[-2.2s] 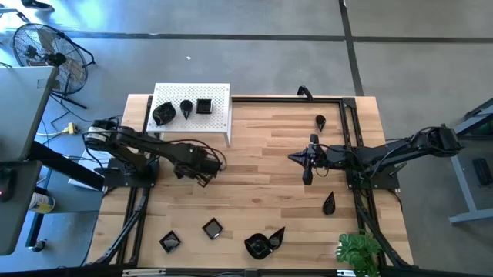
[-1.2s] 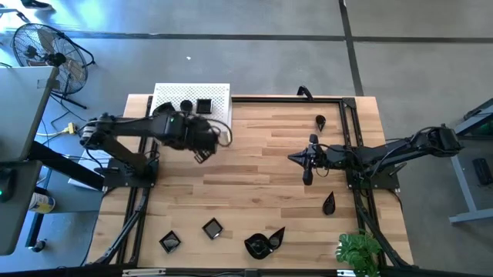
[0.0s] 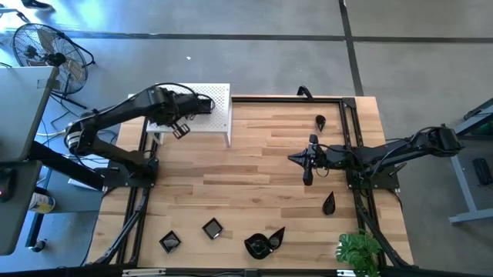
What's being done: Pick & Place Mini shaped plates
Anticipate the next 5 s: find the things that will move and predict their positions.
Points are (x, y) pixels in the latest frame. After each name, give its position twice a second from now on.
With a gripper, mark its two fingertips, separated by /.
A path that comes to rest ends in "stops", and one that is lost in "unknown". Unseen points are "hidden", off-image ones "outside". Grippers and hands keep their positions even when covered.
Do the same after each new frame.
robot's left gripper: (170, 114)/(170, 114) (166, 115)/(166, 115) (169, 116)/(169, 116) (168, 115)/(170, 118) (169, 111)/(172, 115) (175, 112)/(176, 113) (216, 120)/(216, 120) (222, 138)/(222, 139) stops
robot's right gripper: (288, 158)/(288, 157) (288, 158)/(288, 158) (288, 158)/(288, 158) (288, 158)/(288, 158) (288, 158)/(288, 157) (288, 155)/(288, 154) (290, 149)/(292, 147) (306, 133)/(310, 132) (326, 122)/(331, 122) (323, 125)/(327, 125) (321, 123)/(321, 123)

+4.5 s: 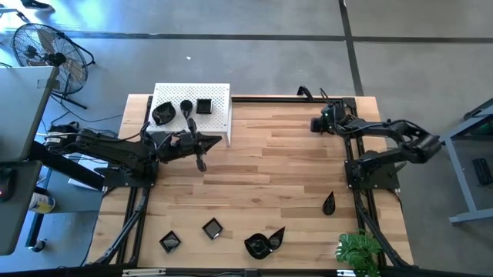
black teardrop mini plate: (320, 122) (320, 122) (320, 122) (320, 124) (313, 125) (300, 130) (267, 150) (235, 166) (227, 173) stops
robot's left gripper: (222, 138)/(222, 138) (222, 138)/(222, 138) (222, 139)/(222, 139) (222, 136)/(222, 136) (221, 136)/(221, 136) (221, 134)/(221, 134) (220, 132)/(220, 132) (221, 135)/(221, 135) (222, 142)/(222, 142) (220, 149)/(220, 149) (219, 148)/(219, 148)
robot's right gripper: (323, 125)/(327, 125) (321, 123)/(321, 123) (322, 121)/(325, 121) (320, 122)/(322, 122) (316, 126)/(317, 126) (306, 129)/(306, 129) (269, 152)/(269, 152) (240, 168)/(240, 168) (232, 175)/(233, 175) (239, 176)/(240, 176) (233, 180)/(233, 180)

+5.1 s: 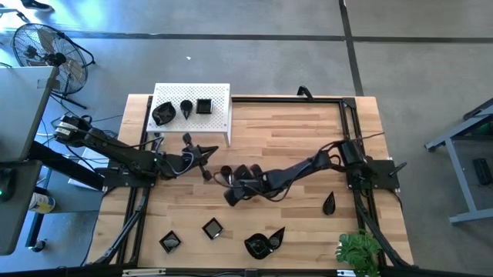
black teardrop mini plate: (226, 174) (226, 174) (226, 174) (227, 174) (228, 175) (228, 176) (229, 176) (231, 177) (235, 178) (231, 177) (212, 156)
robot's left gripper: (219, 147)/(219, 147) (221, 156)/(221, 156) (219, 167)/(219, 167) (217, 173)/(222, 173) (219, 173)/(225, 173) (222, 173)/(223, 173) (224, 172)/(226, 172) (226, 174)/(228, 174) (230, 173)/(233, 174) (229, 173)/(229, 173) (213, 163)/(213, 163)
robot's right gripper: (232, 182)/(232, 182) (245, 183)/(245, 183) (276, 157)/(276, 157) (290, 157)/(290, 157) stops

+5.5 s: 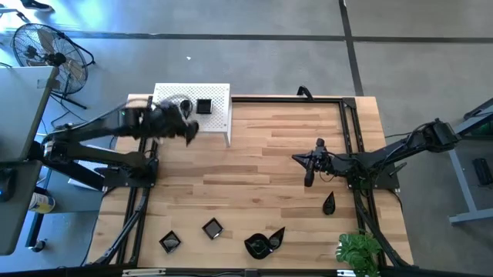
black teardrop mini plate: (191, 132) (187, 118) (186, 109) stops
robot's left gripper: (188, 127)/(188, 127) (181, 104)/(181, 104) (180, 104)/(180, 104) (182, 105)/(182, 105) (180, 102)/(183, 101) (183, 99)/(186, 99) (192, 98)/(193, 98) (191, 99)/(191, 99) (186, 102)/(186, 102) (190, 103)/(190, 103) (190, 103)/(190, 103)

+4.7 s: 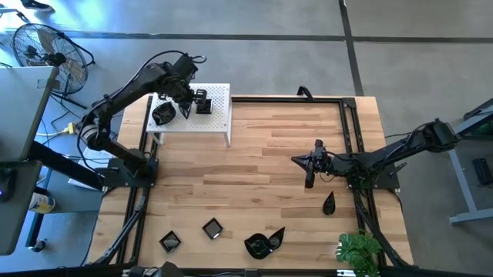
robot's left gripper: (191, 101)/(191, 101) (189, 103)/(189, 103) (184, 108)/(184, 108) (183, 109)/(183, 109) (192, 105)/(192, 105) (224, 125)/(224, 125) (229, 167)/(229, 167) (222, 199)/(221, 201) (220, 216)/(218, 221) (217, 219)/(216, 224) (216, 219)/(215, 223)
robot's right gripper: (291, 159)/(291, 159) (291, 159)/(291, 159) (291, 159)/(291, 159) (291, 159)/(291, 159) (291, 159)/(291, 159) (291, 161)/(291, 161) (290, 161)/(290, 161) (290, 161)/(290, 161) (290, 163)/(290, 163) (291, 170)/(291, 170) (291, 171)/(291, 171)

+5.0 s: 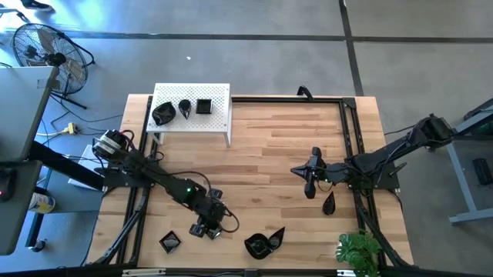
black square mini plate: (213, 229) (211, 227) (212, 226) (210, 223) (207, 220) (207, 203) (206, 189) (206, 185) (206, 182) stops
robot's left gripper: (216, 219)/(215, 223) (215, 217)/(214, 221) (214, 214)/(213, 217) (205, 217)/(205, 223) (206, 218)/(207, 221) (204, 215)/(205, 215) (207, 182)/(207, 182) (203, 160)/(204, 164) (203, 169)/(203, 176) (210, 171)/(210, 178) (206, 173)/(206, 179)

